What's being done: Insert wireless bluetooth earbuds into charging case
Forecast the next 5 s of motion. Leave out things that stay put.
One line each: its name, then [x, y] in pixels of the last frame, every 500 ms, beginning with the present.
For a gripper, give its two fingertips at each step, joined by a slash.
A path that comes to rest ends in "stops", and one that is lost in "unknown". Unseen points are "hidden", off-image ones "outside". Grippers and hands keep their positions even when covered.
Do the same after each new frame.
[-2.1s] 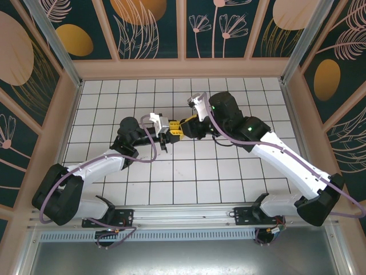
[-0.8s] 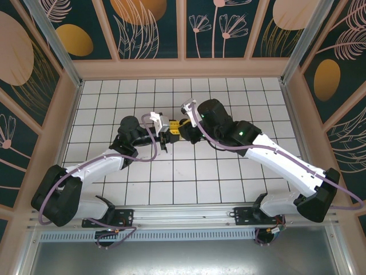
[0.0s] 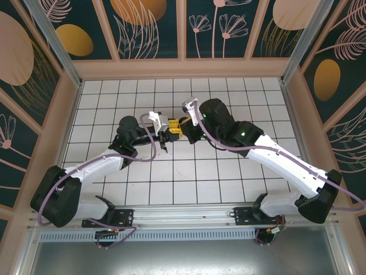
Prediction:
black round charging case: [184, 122] [183, 121] [177, 115] [176, 115] [176, 116] [176, 116] [176, 117] hidden hidden hidden hidden
robot's left gripper: [184, 125]/[185, 129] [184, 123]/[185, 127] [177, 116]/[179, 119] [176, 117]/[178, 121] stops
robot's right gripper: [180, 123]/[181, 122] [183, 114]/[184, 114] [187, 110]/[188, 109] [180, 109]/[181, 108] [177, 110]/[178, 109] [178, 111]/[179, 111] [178, 112]/[179, 112] [174, 116]/[175, 116] [171, 115]/[177, 112] [178, 99]/[195, 95] [179, 110]/[197, 105]

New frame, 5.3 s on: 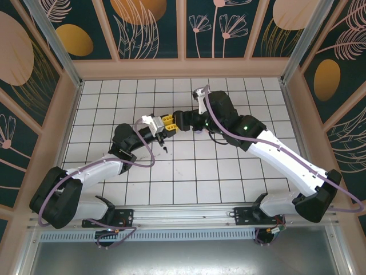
black round charging case: [178, 117] [179, 117] [179, 117] [179, 118] [179, 120] [178, 119] [173, 116] [154, 105] [140, 97] [130, 95] [125, 93]
black wireless earbud: hidden hidden [181, 119] [181, 120] [182, 122] [180, 121] [175, 118] [157, 106] [143, 98] [133, 95] [129, 94]
robot's left gripper: [178, 118]/[180, 122] [179, 118]/[181, 122] [179, 119]/[181, 122] [178, 119]/[180, 123] [179, 121]/[181, 125] [178, 120]/[180, 124] [174, 119]/[177, 123] [154, 106]/[158, 109] [137, 97]/[140, 99] [126, 95]/[130, 96] [126, 95]/[129, 96]
robot's right gripper: [177, 115]/[195, 109] [181, 113]/[197, 108] [182, 112]/[199, 108] [193, 107]/[195, 107] [187, 116]/[188, 116] [184, 116]/[184, 116] [196, 114]/[200, 113] [185, 145]/[195, 143] [167, 147]/[177, 144] [159, 148]/[169, 144] [160, 148]/[167, 145]

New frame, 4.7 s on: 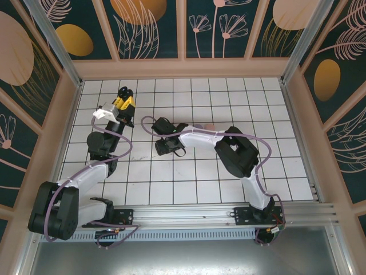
black round charging case: [125, 93] [125, 93] [125, 93] [128, 95] [136, 98] [153, 108] [169, 118] [171, 119] hidden hidden hidden
black wireless earbud: [129, 94] [129, 94] [129, 94] [132, 95] [139, 99] [152, 107] hidden hidden hidden hidden hidden
robot's left gripper: [126, 95]/[130, 96] [126, 95]/[129, 97] [125, 95]/[129, 97] [126, 96]/[130, 97] [135, 99]/[138, 101] [158, 114]/[160, 117] [171, 121]/[172, 125] stops
robot's right gripper: [159, 149]/[168, 145] [160, 148]/[166, 145] [161, 148]/[165, 145] [162, 147]/[164, 146] [169, 135]/[170, 134] [177, 107]/[179, 106] [171, 106]/[173, 105] [169, 110]/[171, 109] [167, 116]/[169, 115] [169, 115]/[170, 114] [170, 113]/[171, 112]

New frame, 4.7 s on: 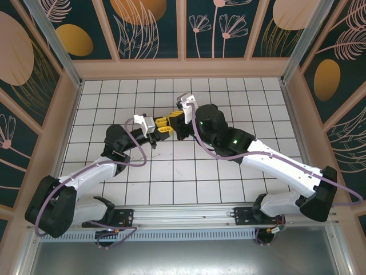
robot's right gripper: [169, 114]/[170, 113] [169, 113]/[170, 112] [169, 112]/[170, 112] [172, 112]/[172, 111] [168, 107]/[169, 107] [170, 113]/[170, 112] [170, 111]/[171, 110] [172, 108]/[173, 107] [170, 109]/[170, 108] [171, 110]/[171, 110] [170, 112]/[170, 112]

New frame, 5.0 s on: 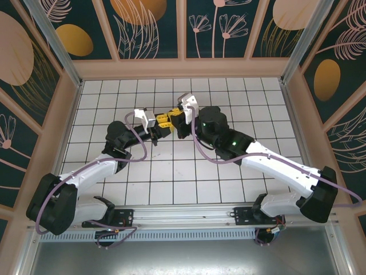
black round charging case: [174, 114] [174, 115] [172, 113] [171, 112] [173, 113] [175, 115] [178, 116] [180, 117] [183, 120] [185, 125] [186, 128]
robot's left gripper: [174, 117]/[175, 121] [173, 117]/[175, 121] [173, 116]/[175, 119] [172, 112]/[174, 116] [173, 115]/[175, 118] [174, 118]/[176, 121] [177, 121]/[178, 124] [179, 115]/[181, 117] [182, 124]/[184, 124] [187, 126]/[189, 125] [185, 129]/[190, 128]
robot's right gripper: [170, 112]/[170, 112] [168, 113]/[169, 112] [167, 114]/[172, 110] [162, 106]/[175, 97] [176, 85]/[180, 84] [171, 98]/[171, 98] [175, 113]/[175, 113] [208, 110]/[212, 110] [212, 118]/[222, 120] [214, 115]/[225, 117] [214, 112]/[227, 115]

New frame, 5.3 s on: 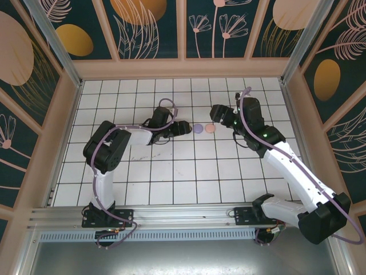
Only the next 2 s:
robot's left gripper: [181, 129]/[190, 126] [152, 101]/[169, 100] [113, 111]/[136, 112] [100, 127]/[122, 125] [99, 124]/[120, 123]
robot's right gripper: [213, 108]/[230, 111] [231, 100]/[253, 106] [256, 116]/[277, 124] [252, 121]/[273, 127] [252, 122]/[272, 126]

